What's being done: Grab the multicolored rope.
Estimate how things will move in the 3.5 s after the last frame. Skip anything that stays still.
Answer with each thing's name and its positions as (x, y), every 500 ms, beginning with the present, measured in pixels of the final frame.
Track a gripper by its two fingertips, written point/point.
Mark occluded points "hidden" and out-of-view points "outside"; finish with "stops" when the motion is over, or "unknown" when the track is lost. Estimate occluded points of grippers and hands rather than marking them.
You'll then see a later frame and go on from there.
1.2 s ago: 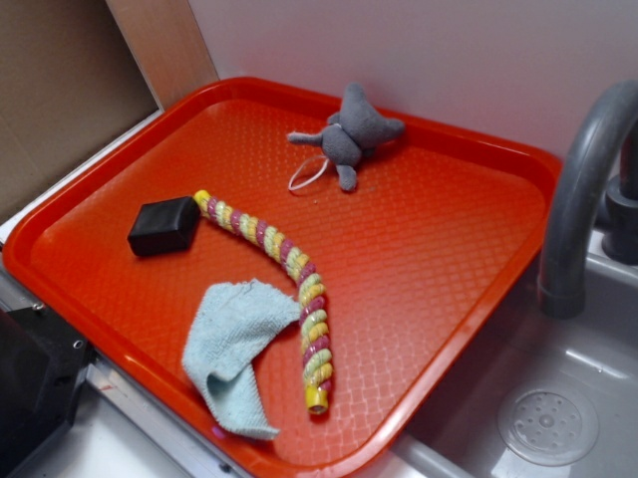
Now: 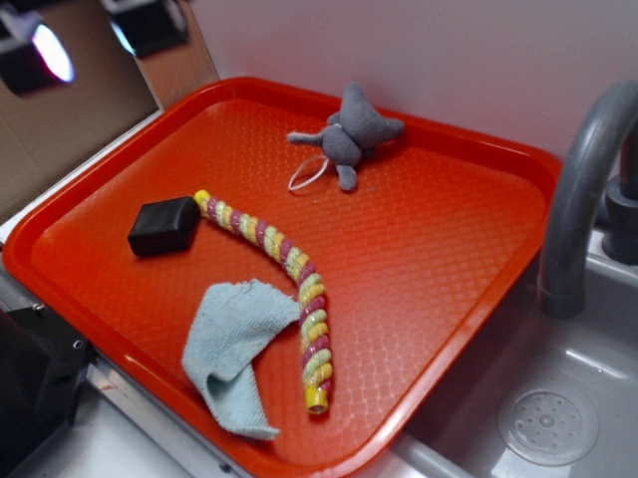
multicolored rope: (299, 271) (299, 271) (299, 271) (297, 272) (293, 274) (282, 269) (247, 206) (220, 149)
light blue cloth: (232, 347) (232, 347) (232, 347) (232, 347) (230, 348) (226, 348) (220, 343) (217, 339)
robot's right gripper: (70, 80)/(164, 49) (175, 156)/(256, 119) (223, 212)/(297, 181) (244, 247)/(315, 218) (256, 247)/(306, 227) (264, 234)/(299, 222) (247, 141)/(283, 136) (201, 45)/(233, 43)

